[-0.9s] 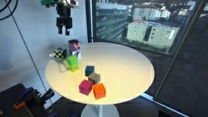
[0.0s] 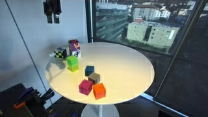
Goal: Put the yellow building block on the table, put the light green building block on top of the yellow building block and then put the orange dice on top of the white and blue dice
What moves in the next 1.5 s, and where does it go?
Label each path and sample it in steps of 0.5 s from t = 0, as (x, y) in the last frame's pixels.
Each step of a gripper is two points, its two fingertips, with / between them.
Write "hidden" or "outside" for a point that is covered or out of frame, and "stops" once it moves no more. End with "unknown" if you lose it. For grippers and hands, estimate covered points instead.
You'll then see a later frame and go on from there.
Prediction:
gripper: (57, 24)/(51, 24) (55, 19)/(48, 19) (56, 18)/(49, 19) (57, 20)/(49, 20)

